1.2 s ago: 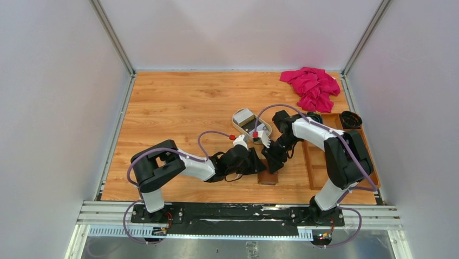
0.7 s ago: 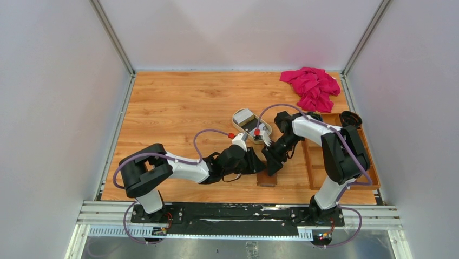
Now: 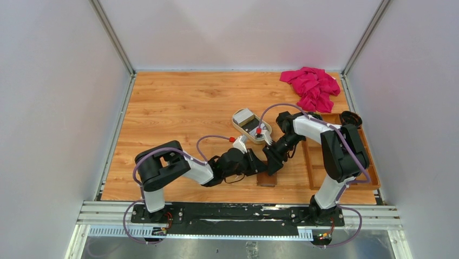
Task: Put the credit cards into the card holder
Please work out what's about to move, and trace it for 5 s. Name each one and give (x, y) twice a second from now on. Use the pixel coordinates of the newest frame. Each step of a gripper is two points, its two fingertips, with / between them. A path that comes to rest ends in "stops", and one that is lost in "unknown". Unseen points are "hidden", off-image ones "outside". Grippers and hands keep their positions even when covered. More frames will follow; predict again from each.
robot's right gripper: (269, 175)/(271, 171) (269, 175)/(271, 171) (269, 174)/(271, 171) (269, 174)/(271, 171) (269, 174)/(271, 171) (269, 174)/(271, 171) (270, 172)/(272, 166) (272, 165)/(272, 162) (274, 171)/(274, 170) stops

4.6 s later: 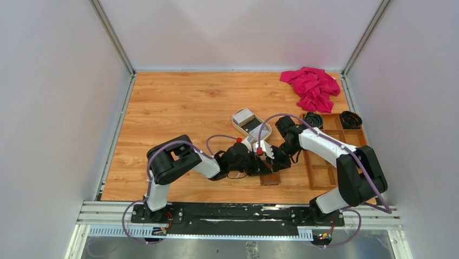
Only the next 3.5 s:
robot's left gripper: (270, 172)/(270, 172) (269, 172)/(269, 172) (243, 177)/(248, 176) (205, 132)/(223, 138) (177, 118)/(197, 126) (166, 121)/(186, 130) stops
robot's right gripper: (273, 171)/(273, 171) (273, 173)/(273, 173) (277, 166)/(276, 154) (295, 117)/(315, 100) (299, 109)/(323, 97) (302, 111)/(324, 99) (304, 111)/(326, 100) (305, 112)/(327, 102)

